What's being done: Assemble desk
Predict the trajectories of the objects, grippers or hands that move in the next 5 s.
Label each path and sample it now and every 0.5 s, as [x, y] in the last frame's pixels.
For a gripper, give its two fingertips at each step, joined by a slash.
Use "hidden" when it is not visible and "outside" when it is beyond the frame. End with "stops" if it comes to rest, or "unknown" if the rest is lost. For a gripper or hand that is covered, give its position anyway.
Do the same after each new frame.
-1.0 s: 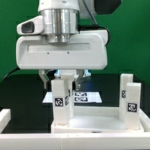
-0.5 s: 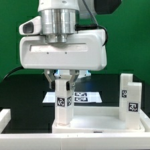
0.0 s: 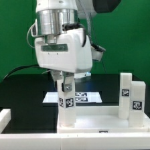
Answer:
white desk leg: [67, 104] [67, 105] [67, 106] [67, 106] [67, 106] [68, 106] [70, 106] [69, 107] [67, 107] stops
gripper: [61, 89]/[65, 91] [68, 91]/[67, 93] [68, 92]/[74, 95] [64, 94]/[83, 95] [58, 96]/[86, 96] [63, 96]/[75, 97] [72, 95]/[75, 98] [71, 95]/[74, 100] [54, 97]/[75, 99] [52, 98]/[81, 97] [57, 98]/[74, 98]

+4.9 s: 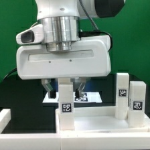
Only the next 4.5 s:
gripper: [56, 98]/[75, 98] [61, 98]/[70, 99] [66, 97]/[64, 101] [63, 95]/[72, 100] [56, 97]/[80, 99] [53, 100]/[80, 100] [60, 99]/[71, 100] [63, 98]/[66, 100] [68, 98]/[65, 102] [68, 98]/[64, 102]

